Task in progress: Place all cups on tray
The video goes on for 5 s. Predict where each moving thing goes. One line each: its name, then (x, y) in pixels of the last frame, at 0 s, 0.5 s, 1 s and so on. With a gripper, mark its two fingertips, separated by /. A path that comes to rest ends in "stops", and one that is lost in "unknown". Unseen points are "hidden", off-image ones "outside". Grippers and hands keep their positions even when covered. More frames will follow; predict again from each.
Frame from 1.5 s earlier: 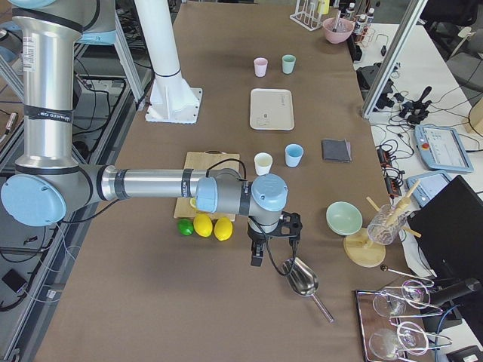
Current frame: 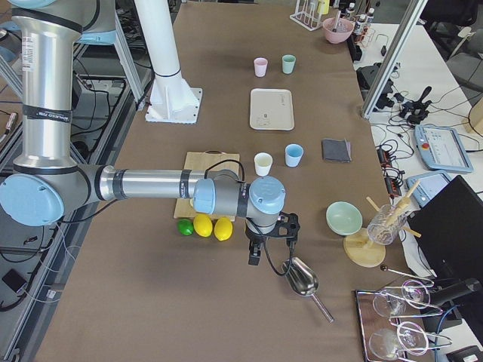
cream cup: (263, 164) (263, 164) (263, 164) (263, 164) (263, 164) (263, 164) (263, 164) (263, 163) (263, 161) (263, 146) (263, 130)
robot's left gripper: outside outside outside outside outside outside outside outside outside outside (281, 7)/(280, 11)
robot's right gripper: (256, 232)/(253, 258) (260, 229)/(258, 256) (275, 208)/(277, 233) (289, 171)/(293, 192) (281, 156)/(283, 175) (267, 161)/(269, 180) (267, 160)/(268, 179) (263, 165)/(263, 182) (263, 167)/(263, 170) (263, 154)/(263, 154) (265, 129)/(265, 130)

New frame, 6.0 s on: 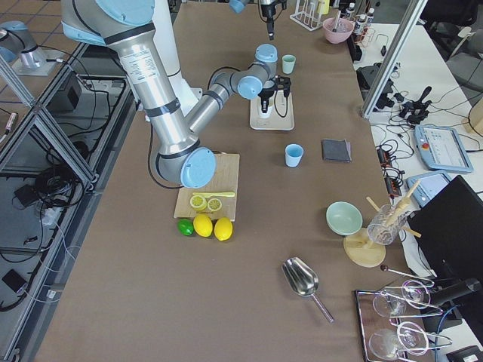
pink cup: hidden hidden (260, 67) (260, 67) (260, 67) (260, 67) (260, 67) (263, 67) (269, 68) (272, 72) (267, 82)
robot's left gripper: (271, 34)/(270, 39) (270, 36)/(269, 41) (270, 36)/(268, 42) (269, 38)/(267, 43) (263, 46)/(261, 53) (262, 52)/(260, 59) (261, 59)/(261, 61) (263, 57)/(263, 57) (271, 54)/(271, 54) (271, 69)/(271, 69) (265, 81)/(265, 82)
robot's right gripper: (264, 111)/(264, 112) (267, 111)/(267, 111) (265, 114)/(265, 115) (266, 114)/(265, 117) (274, 103)/(273, 116) (280, 98)/(279, 113) (286, 99)/(283, 114) (289, 99)/(287, 114) (293, 106)/(292, 122) (301, 122)/(301, 138) (308, 133)/(308, 150)

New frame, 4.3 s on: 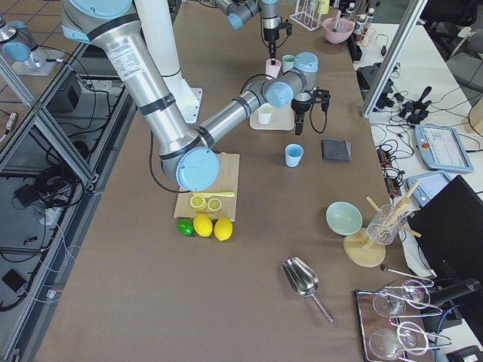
blue cup: (294, 155) (294, 155) (294, 155) (294, 155) (294, 155) (295, 144) (296, 132) (296, 121) (292, 112) stops
pink cup: (273, 69) (269, 78) (264, 88) (263, 90) (262, 90) hidden hidden hidden (262, 90) stops
robot's left gripper: (272, 62)/(272, 62) (266, 78)/(266, 79) (263, 83)/(263, 83) (264, 78)/(263, 83) (267, 70)/(267, 78) (271, 67)/(271, 75) (277, 55)/(278, 62) (289, 38)/(289, 46) (297, 30)/(295, 39) stops
robot's right gripper: (298, 117)/(297, 133) (306, 130)/(306, 146) (308, 139)/(309, 155) (303, 145)/(303, 161) (298, 154)/(299, 169) (294, 156)/(295, 164) (295, 148)/(295, 149) (296, 124)/(296, 125) (291, 115)/(291, 115) stops

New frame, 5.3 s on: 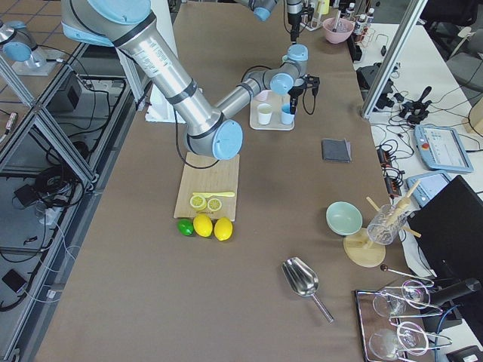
green cup: (288, 64) (288, 64) (288, 64) (293, 62) (299, 59) (294, 69) (289, 80) (284, 91) stops
robot's left gripper: (295, 36)/(293, 44) (290, 49)/(287, 56) (290, 55)/(289, 59) (291, 55)/(291, 55) (298, 52)/(298, 52) (291, 69)/(291, 69) (285, 82)/(285, 82) (283, 82)/(283, 86) (291, 54)/(291, 62) (306, 9)/(303, 18) outside
robot's right gripper: (294, 106)/(293, 113) (305, 97)/(302, 112) (311, 94)/(308, 110) (316, 92)/(314, 109) (316, 106)/(315, 122) (318, 128)/(319, 146) (318, 140)/(319, 158) (317, 144)/(319, 162) (304, 163)/(305, 183) (284, 202)/(286, 224) (280, 226)/(281, 251)

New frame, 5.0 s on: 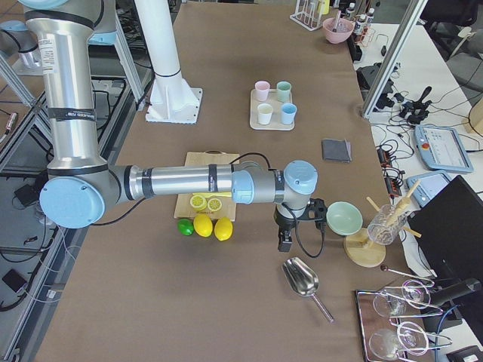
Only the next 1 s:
robot's right gripper: (280, 226)/(281, 251) (278, 235)/(277, 261) (281, 230)/(280, 257)

